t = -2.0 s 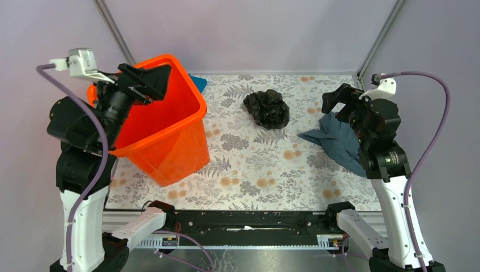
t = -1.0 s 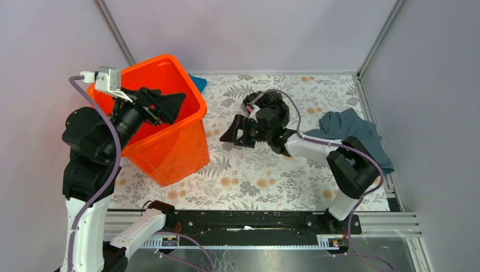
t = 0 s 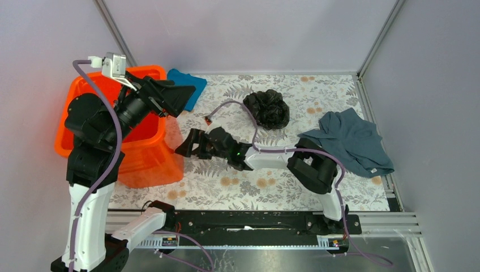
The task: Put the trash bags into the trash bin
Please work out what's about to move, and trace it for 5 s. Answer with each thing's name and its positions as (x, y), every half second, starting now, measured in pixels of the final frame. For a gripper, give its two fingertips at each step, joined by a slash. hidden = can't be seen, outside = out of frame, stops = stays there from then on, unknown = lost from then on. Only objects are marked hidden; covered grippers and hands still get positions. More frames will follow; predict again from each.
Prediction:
black trash bag: (267, 109) (267, 109) (267, 109) (267, 109) (267, 109) (263, 108) (261, 125) (258, 150) (255, 153) (252, 151) (259, 140)
robot's left gripper: (176, 80)/(195, 84) (198, 80)/(213, 81) (260, 110)/(282, 116) (252, 118)/(275, 122) (243, 113)/(257, 109) (254, 111)/(254, 111) (259, 101)/(259, 101) (254, 144)/(254, 144) (252, 149)/(252, 149) (253, 143)/(253, 143) (232, 138)/(232, 138)
robot's right gripper: (177, 150)/(192, 152) (233, 122)/(251, 122) (281, 101)/(297, 109) (272, 110)/(284, 115) (270, 111)/(281, 116) (271, 110)/(283, 116) (274, 112)/(287, 117) (280, 136)/(292, 140) (271, 165)/(285, 165) (263, 152)/(268, 152) (296, 135)/(296, 135)

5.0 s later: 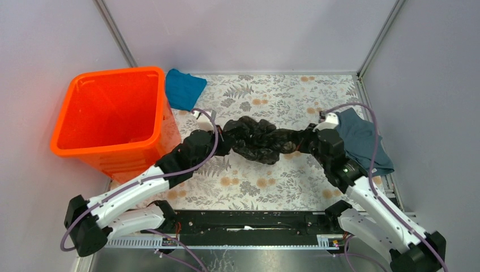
black trash bag: (259, 140) (259, 145) (257, 155) (267, 122) (263, 132) (264, 148) (262, 152) (262, 153) (250, 123) (243, 127) (235, 135)
robot's left gripper: (234, 139)/(234, 139) (224, 143)/(224, 143) (221, 143)/(237, 149) (217, 127)/(235, 140) (200, 124)/(220, 135) (229, 126)/(250, 132) (244, 121)/(264, 123) (256, 125)/(257, 125) (232, 82)/(232, 82) (223, 128)/(223, 128) (215, 121)/(215, 121)
robot's right gripper: (294, 135)/(294, 135) (308, 134)/(308, 134) (297, 127)/(297, 127) (272, 44)/(272, 44) (264, 136)/(264, 136) (275, 143)/(275, 143) (279, 169)/(279, 169) (280, 169)/(280, 169) (276, 166)/(279, 167) (279, 167)/(287, 169) (280, 130)/(296, 133)

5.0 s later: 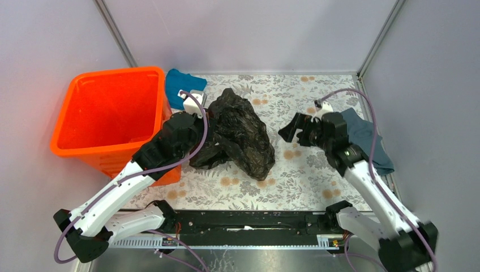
black trash bag: (235, 135) (232, 137) (232, 137) (251, 110) (276, 56) (276, 106) (266, 69) (257, 74) (254, 94) (240, 134) (245, 143)
robot's left gripper: (215, 121)/(215, 121) (211, 122)/(211, 122) (212, 120)/(212, 120) (222, 96)/(222, 96) (190, 33)/(190, 33) (221, 140)/(221, 140) (164, 58)/(164, 58) (173, 83)/(173, 83) (163, 62)/(163, 62) (265, 44)/(265, 44) (264, 54)/(264, 54)
robot's right gripper: (280, 132)/(297, 135) (266, 134)/(275, 139) (252, 134)/(254, 136) (283, 102)/(283, 102) (348, 31)/(348, 31) (295, 137)/(295, 137) (340, 61)/(340, 61) (319, 76)/(319, 76) (318, 69)/(318, 69) (268, 65)/(269, 65) (262, 68)/(265, 68)

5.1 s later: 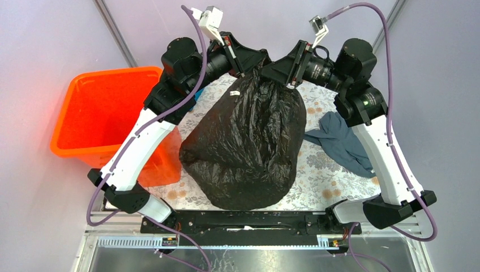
black trash bag: (247, 143) (256, 139) (268, 135) (290, 128) (306, 132) (330, 126) (367, 114) (389, 104) (375, 63) (316, 34) (256, 35)
orange plastic bin: (120, 125) (120, 125) (120, 125) (122, 126) (125, 129) (174, 118) (218, 113) (223, 112) stops
bright blue cloth: (185, 89) (185, 89) (185, 89) (185, 89) (185, 89) hidden (173, 89) stops
robot's left gripper: (263, 53)/(263, 53) (267, 51)/(267, 51) (202, 67)/(227, 69) (156, 92)/(184, 89) (170, 97)/(174, 97) (217, 99)/(221, 100) (266, 109)/(270, 110) (250, 101)/(272, 111) (196, 111)/(217, 121) (193, 116)/(214, 122) (192, 102)/(215, 105)
robot's right gripper: (258, 70)/(264, 70) (243, 82)/(249, 80) (289, 78)/(289, 78) (321, 77)/(321, 77) (326, 81)/(326, 81) (363, 75)/(363, 75) (424, 52)/(424, 52) (408, 8)/(408, 8) outside outside outside

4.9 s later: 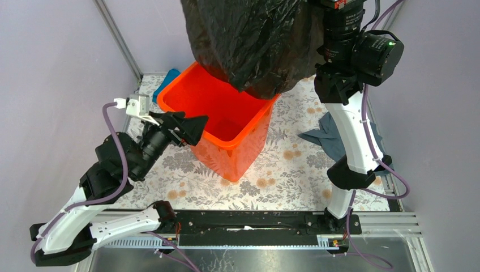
black trash bag: (257, 34) (254, 39) (270, 43) (275, 56) (280, 69) (283, 80) (258, 80) (248, 79) (246, 81) (245, 86) (243, 92)
robot's left gripper: (188, 112)/(209, 115) (203, 88)/(228, 95) (235, 65)/(237, 65) (155, 39)/(155, 39) (148, 42)/(148, 42) (216, 58)/(216, 58) (183, 91)/(183, 91) (184, 86)/(184, 86) (198, 99)/(218, 101) (174, 78)/(203, 76) (209, 22)/(235, 26)
robot's right gripper: outside outside outside outside (279, 18)/(279, 18) (355, 74)/(355, 74) (245, 54)/(245, 54) (223, 44)/(223, 44) (252, 43)/(252, 43) (246, 79)/(246, 79) (248, 100)/(248, 100)

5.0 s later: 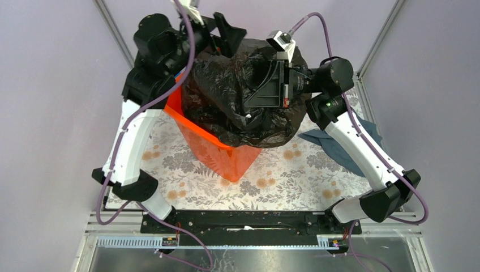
black trash bag: (243, 92) (244, 95) (233, 98) (231, 92) (230, 89) (234, 87) (235, 86) (232, 85) (232, 86) (229, 87) (225, 89)
robot's left gripper: (220, 22)/(245, 30) (260, 58)/(269, 66) (203, 72)/(203, 72) (186, 86)/(192, 86) (164, 78)/(192, 80) (204, 85)/(220, 100) (257, 109)/(277, 124) (253, 105)/(265, 110) (242, 99)/(262, 106) (253, 101)/(255, 102) (230, 116)/(238, 119)
robot's right gripper: (243, 104)/(243, 104) (234, 115)/(234, 115) (228, 103)/(228, 103) (222, 62)/(222, 62) (229, 51)/(229, 51) (234, 46)/(234, 46) (236, 49)/(236, 49) (236, 52)/(236, 52) stops

